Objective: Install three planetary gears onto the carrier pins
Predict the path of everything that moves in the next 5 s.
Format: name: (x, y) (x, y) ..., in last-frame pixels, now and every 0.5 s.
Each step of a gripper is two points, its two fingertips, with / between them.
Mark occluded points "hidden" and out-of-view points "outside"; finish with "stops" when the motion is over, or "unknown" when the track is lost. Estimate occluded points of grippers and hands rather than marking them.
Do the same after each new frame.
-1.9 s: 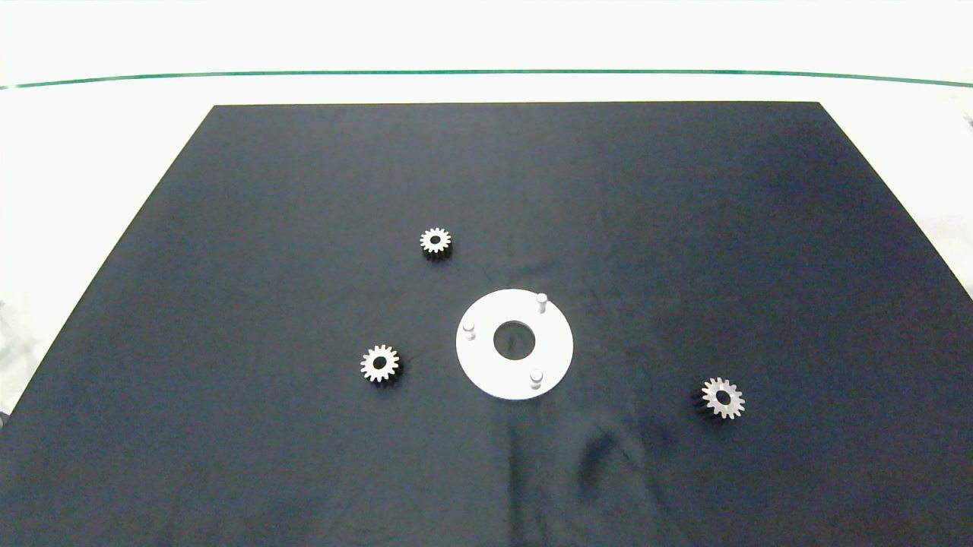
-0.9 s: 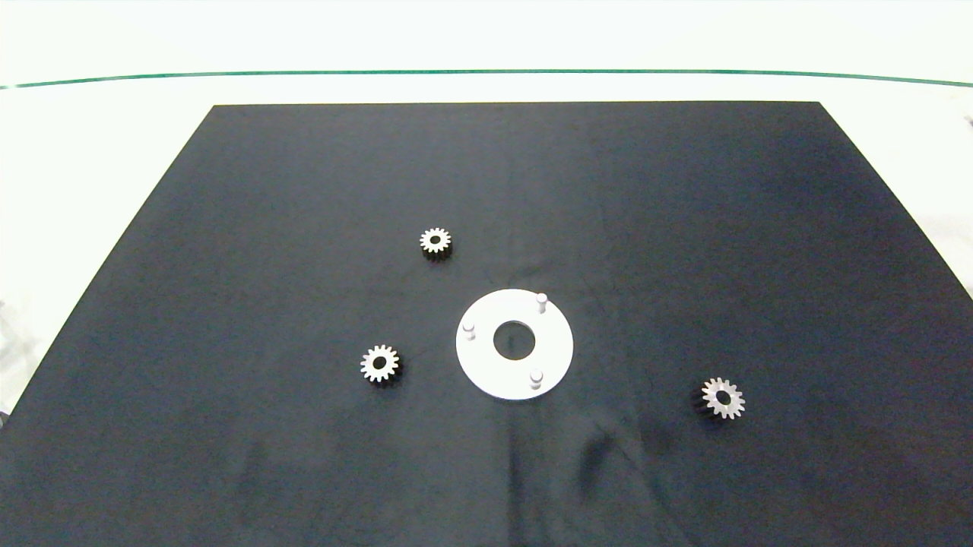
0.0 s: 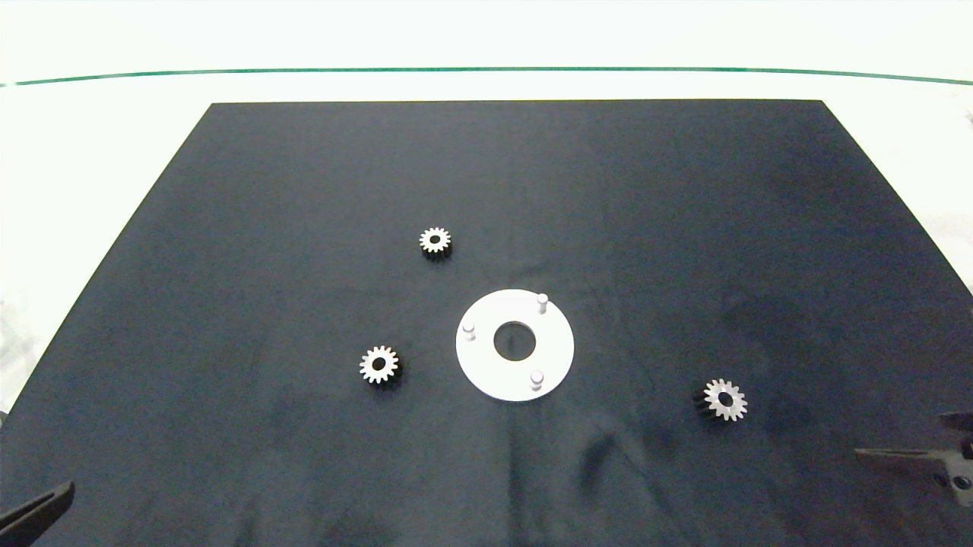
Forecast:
robot's right gripper: (868, 449)/(959, 415) (797, 419)/(877, 386) (753, 405)/(826, 370) (732, 430)/(793, 379) (722, 420)/(783, 367) (710, 412)/(772, 363) (706, 412)/(768, 365) (699, 417)/(754, 374) (703, 412)/(749, 377) (706, 410)/(742, 381) (711, 405)/(737, 384)

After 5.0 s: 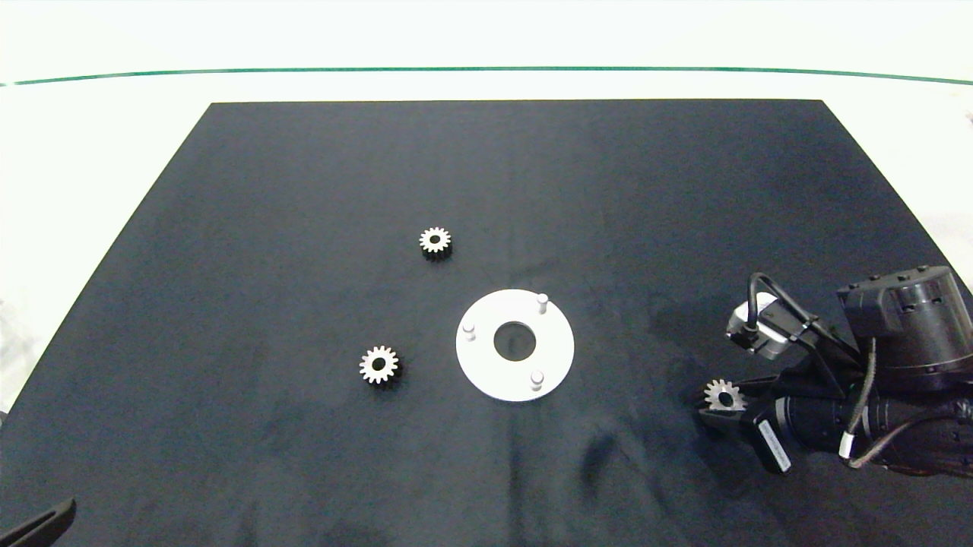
small metal gear: (719, 398) (717, 385) (715, 372) (693, 361) (632, 356) (577, 349) (567, 361) (548, 359) (540, 371) (533, 365) (534, 364)
robot's left gripper: outside/(64, 508) outside/(64, 509) outside/(66, 511) outside/(63, 517) outside/(49, 519) outside/(38, 518) outside/(40, 520) outside/(42, 521) outside/(43, 522) outside/(46, 524) outside/(50, 527)
robot's right gripper: (711, 405)/(737, 384) (715, 403)/(733, 389) (715, 381)/(727, 371) (690, 360)/(702, 349) (619, 368)/(630, 356) (575, 353)/(586, 342) (570, 366)/(579, 352) (548, 361)/(557, 347) (542, 371)/(550, 356) stops

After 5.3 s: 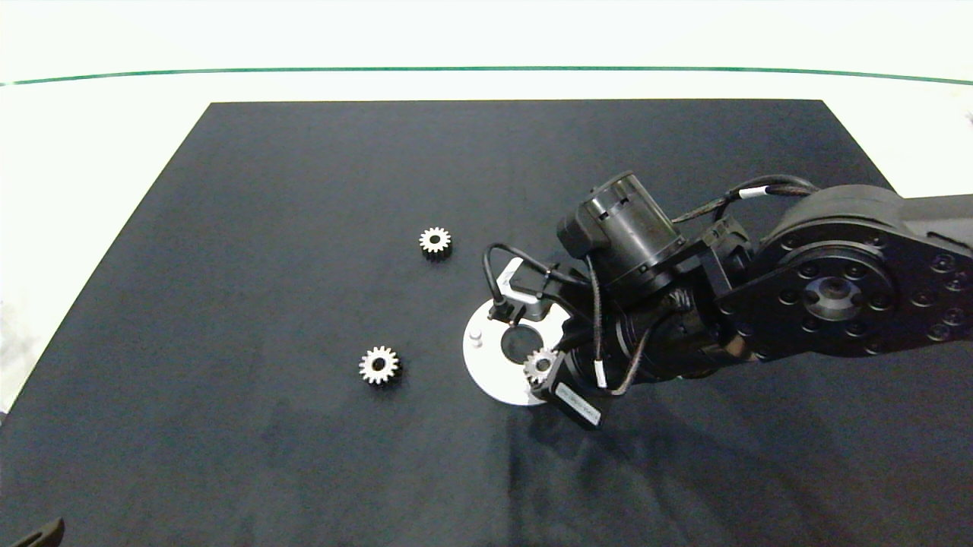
robot's left gripper: outside/(51, 528) outside/(52, 530) outside/(54, 533) outside/(54, 533) outside/(54, 533) outside/(56, 539) outside/(55, 539) outside/(55, 539) outside/(55, 539) outside/(55, 537) outside
robot's right gripper: (545, 372)/(553, 357) (554, 373)/(562, 358) (550, 372)/(558, 357) (560, 384)/(567, 368) (548, 359)/(556, 344) (554, 374)/(562, 358) (549, 372)/(556, 356) (554, 380)/(561, 364) (539, 416)/(577, 337) (536, 410)/(575, 332) (561, 347)/(622, 281)

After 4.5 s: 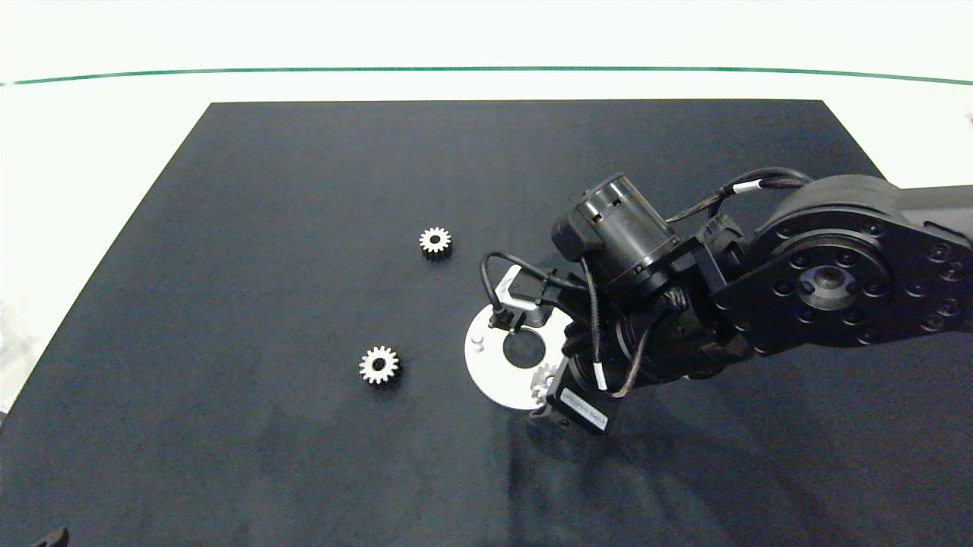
robot's left gripper: outside/(55, 537) outside (56, 483)/outside (175, 408)/(248, 495) (250, 387)/(322, 452) (312, 339)/(383, 391) (325, 350)/(389, 414) (309, 353)/(363, 426) (302, 332)/(357, 404) (329, 346)/(381, 421) (348, 333)/(399, 404)
robot's right gripper: (536, 412)/(575, 333) (556, 353)/(615, 285) (675, 279)/(757, 230) (783, 264)/(867, 216) (813, 262)/(896, 213) (828, 270)/(910, 219) (845, 275)/(924, 222) (862, 278)/(939, 224) (866, 287)/(941, 231) (858, 303)/(932, 244) (856, 311)/(928, 250)

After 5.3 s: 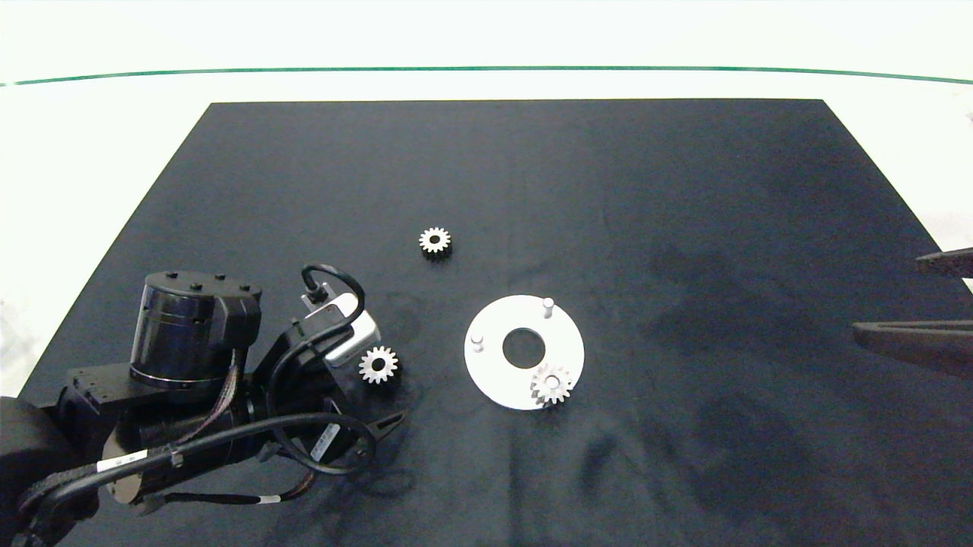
robot's left gripper: (349, 344)/(399, 414) (358, 338)/(407, 405) (359, 339)/(406, 404) (365, 340)/(405, 394) (369, 347)/(400, 390) (373, 353)/(397, 386) (376, 359)/(393, 382) (379, 367)/(388, 381) (376, 368)/(385, 382) (379, 369)/(388, 383) (380, 361)/(389, 375)
robot's right gripper: (857, 318)/(928, 255) (857, 325)/(927, 262) (860, 326)/(930, 262) (861, 325)/(930, 261) (861, 326)/(930, 262) (861, 327)/(929, 262) (858, 331)/(927, 266) (856, 337)/(923, 271) (862, 337)/(927, 270) stops

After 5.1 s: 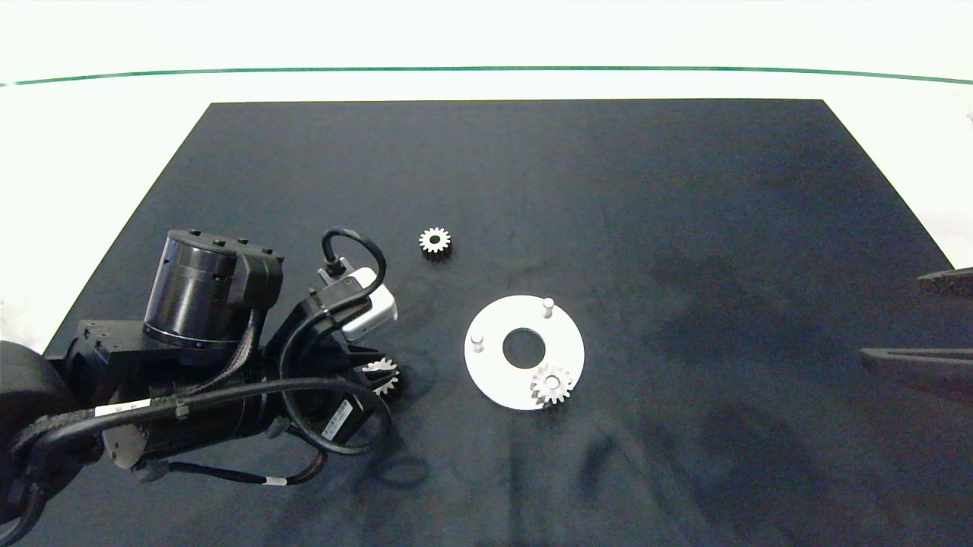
robot's left gripper: (368, 343)/(401, 391) (353, 345)/(400, 421) (366, 340)/(414, 418) (370, 349)/(416, 424) (368, 346)/(415, 417) (348, 344)/(395, 411) (350, 346)/(397, 410) (360, 354)/(399, 408) (364, 363)/(396, 406) (369, 370)/(394, 402) (374, 374)/(391, 396)

